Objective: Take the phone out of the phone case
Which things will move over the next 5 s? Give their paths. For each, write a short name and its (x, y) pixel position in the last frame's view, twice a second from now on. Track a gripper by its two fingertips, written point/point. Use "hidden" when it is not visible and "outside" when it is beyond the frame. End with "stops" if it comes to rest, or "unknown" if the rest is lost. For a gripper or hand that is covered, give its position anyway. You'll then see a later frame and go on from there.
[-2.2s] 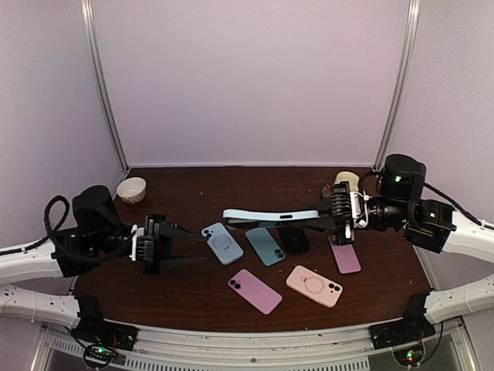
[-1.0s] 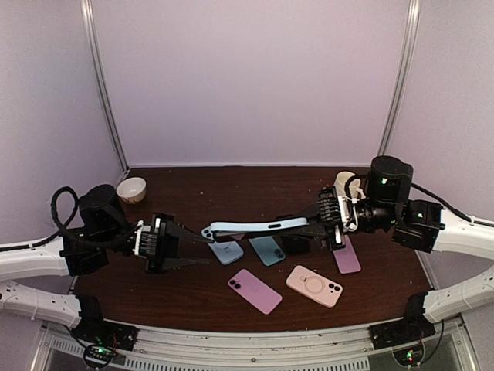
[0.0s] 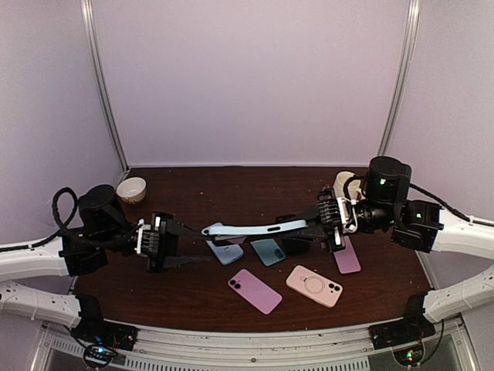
light blue phone case: (258, 229) (252, 222) (238, 220) (235, 226) (235, 242) (232, 252) (229, 257) (228, 262) (228, 262) (228, 264) (228, 267)
black phone: (258, 233) (252, 227) (239, 225) (235, 230) (234, 246) (231, 257) (227, 261) (226, 265) (226, 265) (226, 267) (226, 271)
robot's left gripper: (213, 238)/(212, 257) (217, 229)/(217, 247) (215, 226)/(216, 238) (214, 229)/(214, 232) (216, 243)/(216, 245) (214, 253)/(213, 255) (213, 253)/(213, 254) (211, 256)/(211, 257) (211, 256)/(211, 257) (211, 257)/(211, 258) (211, 260)/(211, 262)
robot's right gripper: (277, 233)/(276, 228) (271, 228)/(271, 223) (257, 226)/(256, 221) (250, 241)/(247, 218) (275, 267)/(264, 211) (260, 267)/(251, 223) (242, 275)/(236, 238) (232, 278)/(228, 242) (228, 280)/(226, 247) (228, 279)/(225, 253) (229, 284)/(226, 256)

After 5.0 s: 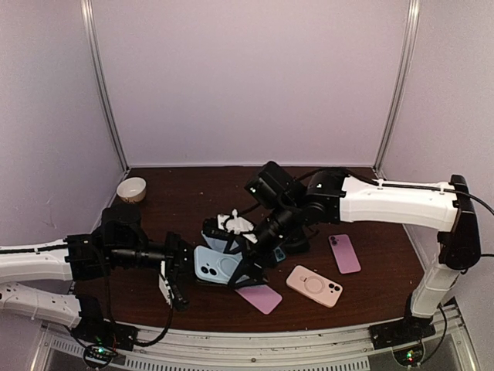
light blue phone case: (228, 267) (228, 269) (228, 270) (228, 270) (228, 274) (228, 271) (230, 238) (238, 203) (284, 200) (312, 211) (316, 226)
black phone: (226, 271) (226, 272) (226, 273) (226, 274) (225, 281) (225, 281) (222, 273) (221, 266) stops
robot's right gripper: (229, 288)/(226, 256) (241, 293)/(238, 260) (243, 290)/(241, 263) (245, 290)/(242, 264) (244, 295)/(242, 273) (242, 293)/(242, 272) (234, 279)/(242, 259) (244, 221)/(263, 207) (293, 195)/(315, 187) (307, 223)/(328, 218) (308, 226)/(335, 221)

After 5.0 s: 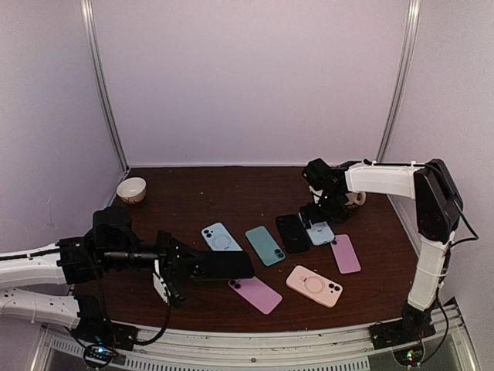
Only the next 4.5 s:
black phone: (221, 264) (204, 256) (180, 263) (183, 262) (185, 264) (188, 267) stops
robot's left gripper: (203, 256)/(202, 258) (186, 250)/(185, 252) (171, 258)/(170, 260) (175, 255)/(173, 259) (176, 258)/(173, 269) (175, 269)/(170, 282) (170, 272)/(165, 288) (157, 220)/(169, 250) (109, 196)/(135, 207) (109, 198)/(134, 204)
robot's right gripper: (308, 226)/(335, 221) (313, 219)/(342, 214) (320, 214)/(349, 210) (329, 212)/(358, 209) (332, 212)/(360, 210) (336, 211)/(364, 209) (341, 209)/(369, 206) (353, 192)/(382, 188) (368, 197)/(398, 192) (372, 204)/(400, 202)

